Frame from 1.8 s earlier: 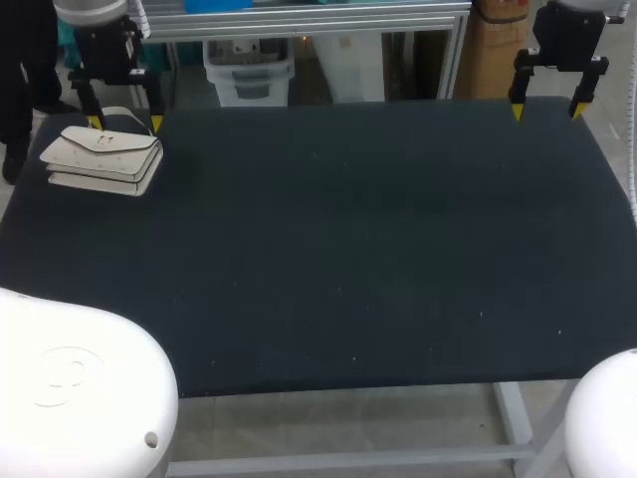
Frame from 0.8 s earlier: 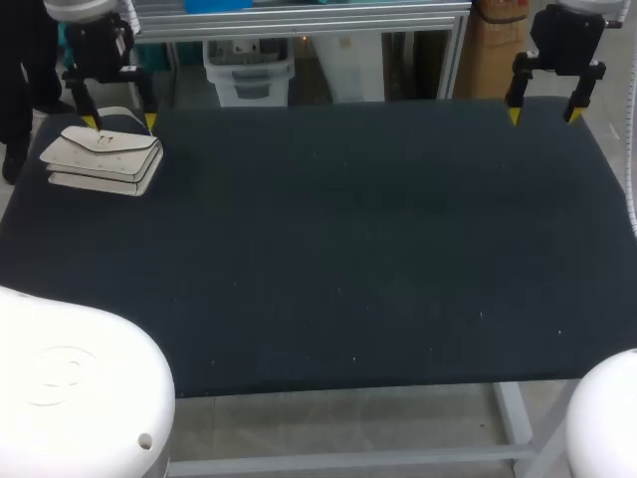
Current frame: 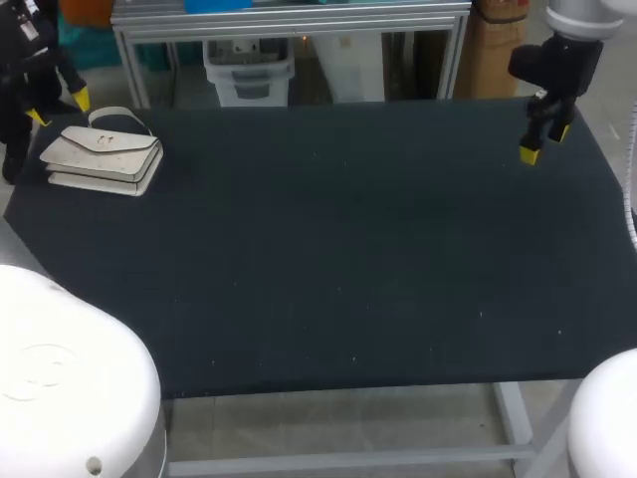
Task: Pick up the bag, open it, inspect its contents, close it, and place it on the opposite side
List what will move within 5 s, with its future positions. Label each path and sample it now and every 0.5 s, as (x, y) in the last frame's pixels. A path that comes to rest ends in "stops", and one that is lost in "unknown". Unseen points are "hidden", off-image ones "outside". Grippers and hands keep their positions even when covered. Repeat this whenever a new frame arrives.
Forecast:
white handbag: (102, 158) (102, 158) (102, 158) (102, 158) (108, 160) (123, 164) (138, 169) (160, 178) (185, 186) (203, 181) (222, 185)
robot's left gripper: (62, 108) (57, 110) (38, 123) (44, 140) (54, 146) (59, 151) (82, 158) (108, 164) (139, 170) (152, 138) (181, 169)
robot's right gripper: (544, 145) (536, 138) (519, 149) (512, 165) (501, 179) (497, 185) (486, 194) stops

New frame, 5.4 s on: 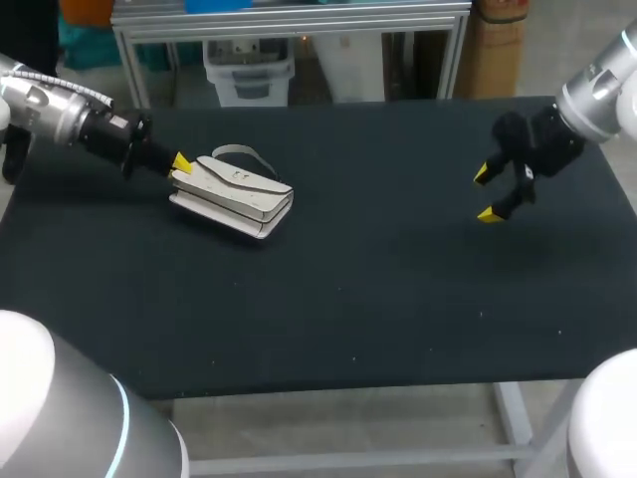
white handbag: (233, 193) (235, 199) (233, 209) (233, 209) (236, 208) (238, 206) (247, 204) (265, 202) (284, 205) (304, 211) (324, 218)
robot's left gripper: (183, 170) (182, 178) (175, 190) (169, 183) (175, 187) (187, 195) (196, 190) (215, 189) (237, 203) (257, 212) (277, 222)

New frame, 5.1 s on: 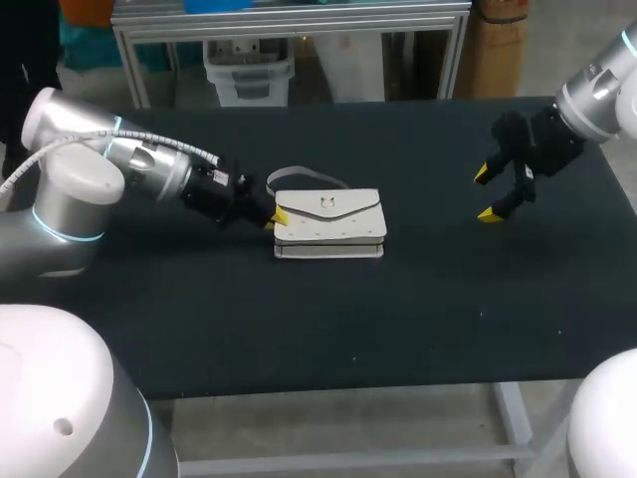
robot's left gripper: (279, 220) (272, 216) (256, 202) (219, 169) (208, 152) (207, 144) (212, 146) (227, 156) (243, 159) (256, 168) (261, 173)
robot's right gripper: (485, 195) (485, 195) (485, 195) (483, 193) (454, 191) (429, 201) (403, 211) (388, 217) (376, 219) (367, 229) (369, 218)

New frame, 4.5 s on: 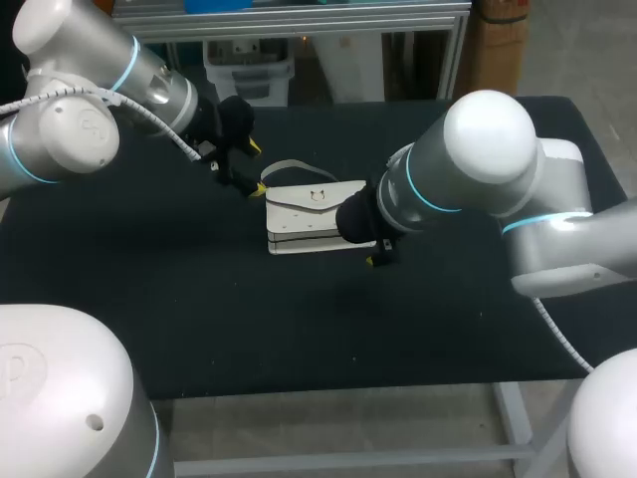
robot's left gripper: (256, 168) (261, 173) (264, 172) (264, 172) (271, 173) (270, 180) (277, 185) (286, 205) (294, 209) (297, 206) (291, 174)
robot's right gripper: (367, 229) (369, 218) (359, 213) (354, 210) (350, 219) (348, 227) stops

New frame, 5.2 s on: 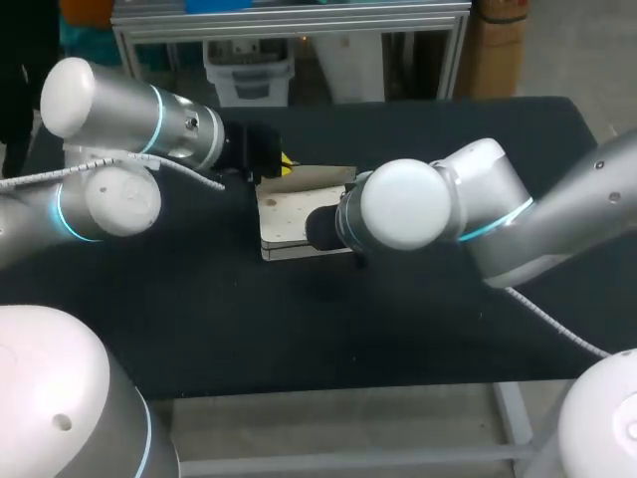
white handbag: (309, 212) (309, 215) (310, 216) (310, 215) (310, 213) (309, 209) (309, 199) (310, 188) (312, 183) (312, 173) (313, 178)
robot's left gripper: (285, 165) (286, 167) (289, 180) (293, 178) (293, 177) (292, 171) (291, 154) (291, 138) (290, 131) (290, 120) (291, 126)
robot's right gripper: (347, 227) (347, 227) (347, 227) (347, 227) (347, 227) (344, 227) (347, 213) (358, 200) (362, 173) (354, 161) (348, 157)

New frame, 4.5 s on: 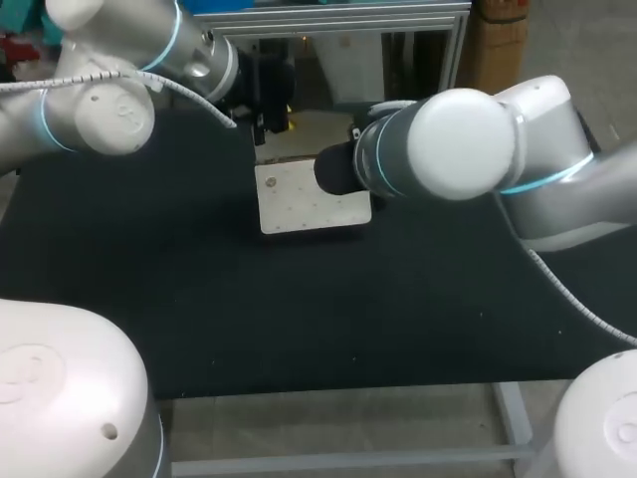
white handbag: (312, 173) (313, 178) (314, 182) (315, 186) (313, 187) (308, 188) stops
robot's left gripper: (290, 120) (291, 126) (290, 128) (292, 132) (290, 131) (287, 130) (283, 131) stops
robot's right gripper: (354, 161) (348, 157) (348, 155) (340, 155) (335, 167) (332, 178) (329, 186) (327, 197) stops

